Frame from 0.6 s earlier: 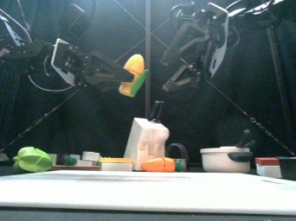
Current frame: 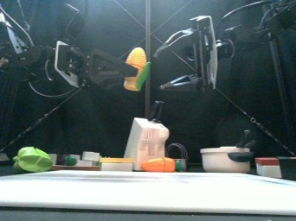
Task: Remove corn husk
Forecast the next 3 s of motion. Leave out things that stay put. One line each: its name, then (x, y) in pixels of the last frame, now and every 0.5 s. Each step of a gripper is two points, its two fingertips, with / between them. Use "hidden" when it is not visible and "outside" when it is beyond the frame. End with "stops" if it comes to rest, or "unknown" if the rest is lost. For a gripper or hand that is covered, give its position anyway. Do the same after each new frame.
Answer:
yellow toy corn cob: (136, 69) (137, 68) (138, 67) (139, 66) (140, 69) stops
green corn husk: (143, 76) (145, 75) (146, 74) (148, 73) (148, 79) (150, 83) (151, 84)
left gripper: (137, 72)/(133, 75) (138, 72)/(135, 75) (140, 71)/(136, 74) (141, 71)/(137, 73) stops
right gripper: (154, 56)/(160, 88) (153, 56)/(159, 89) (152, 56)/(158, 90) (151, 56)/(157, 91) (152, 66)/(156, 89) (152, 76)/(156, 85) (153, 80)/(155, 86)

